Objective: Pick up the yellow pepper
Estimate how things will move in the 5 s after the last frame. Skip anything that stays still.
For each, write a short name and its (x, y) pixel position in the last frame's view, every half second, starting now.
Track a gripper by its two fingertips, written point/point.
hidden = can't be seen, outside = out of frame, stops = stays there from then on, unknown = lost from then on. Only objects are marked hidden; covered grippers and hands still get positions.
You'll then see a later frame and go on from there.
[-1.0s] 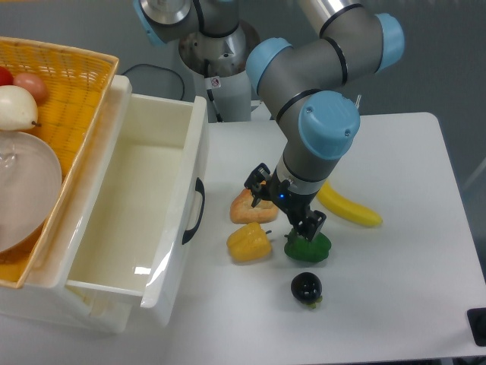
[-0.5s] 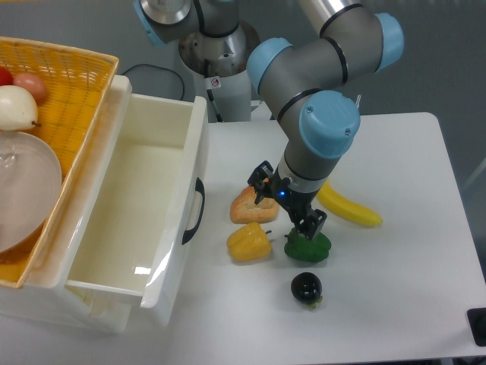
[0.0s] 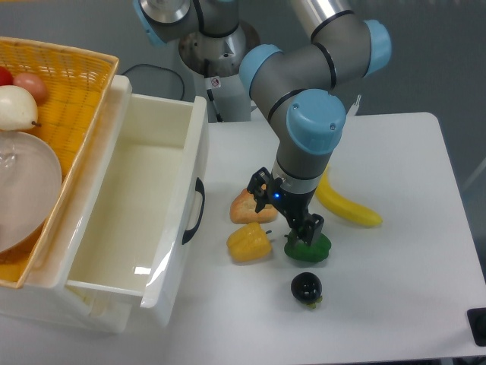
yellow bell pepper: (249, 243) (249, 243) (249, 243) (249, 243) (249, 243) (249, 243) (249, 246) (249, 248) (259, 232) (261, 209) (260, 196)
gripper: (294, 244)/(259, 214) (291, 244)/(258, 214) (286, 247)/(262, 213) (269, 256)/(251, 220) (262, 255)/(245, 220) (261, 259)/(244, 225) (260, 259)/(245, 229) (256, 253)/(251, 244) (267, 236)/(263, 228) (269, 209)/(265, 201) (270, 198)/(266, 190)

